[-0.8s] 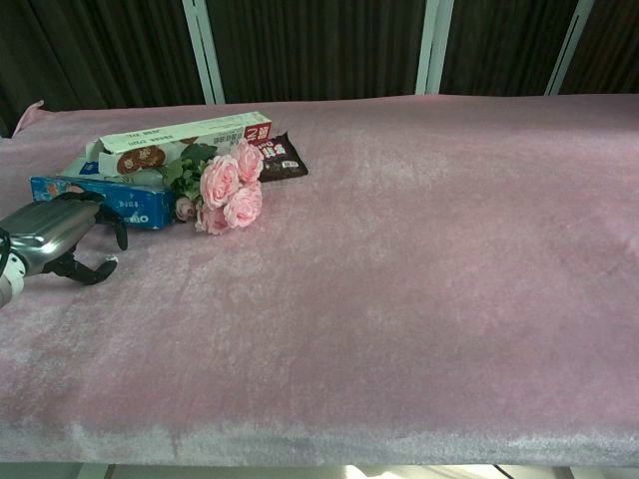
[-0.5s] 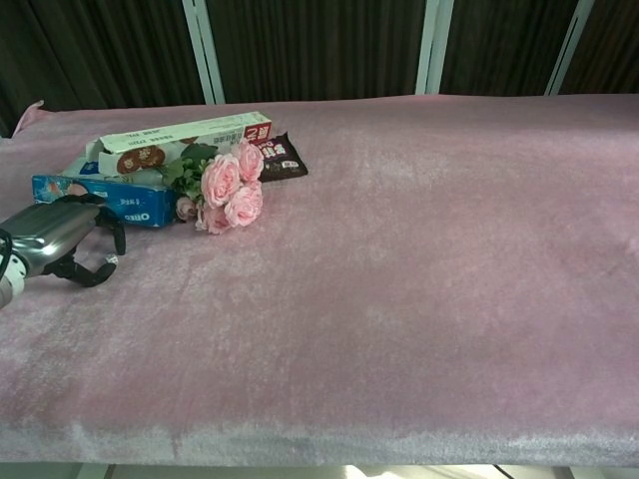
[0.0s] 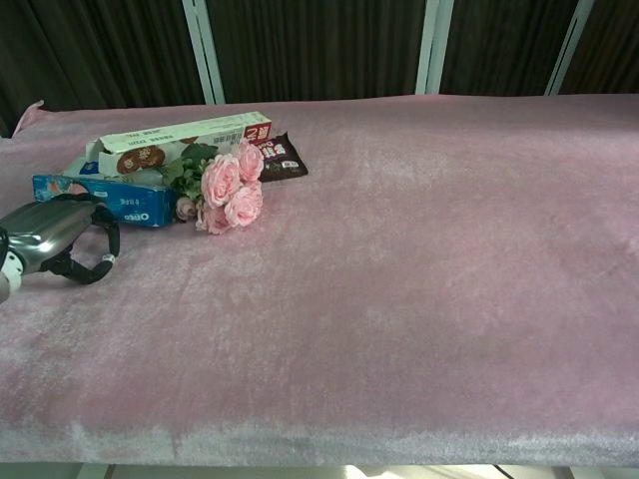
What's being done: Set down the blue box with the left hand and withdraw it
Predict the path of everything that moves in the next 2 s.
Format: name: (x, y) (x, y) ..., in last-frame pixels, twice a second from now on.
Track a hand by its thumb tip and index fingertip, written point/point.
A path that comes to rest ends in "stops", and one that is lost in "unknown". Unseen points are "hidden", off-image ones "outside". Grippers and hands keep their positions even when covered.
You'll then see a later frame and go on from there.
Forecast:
blue Oreo box: (104, 201) (99, 207) stops
small white die: (108, 259) (103, 218) (128, 216) (184, 256) (207, 265)
left robot hand: (109, 262)/(114, 254) (102, 223)/(109, 213) (96, 203)/(111, 171) (94, 210)/(117, 144) outside

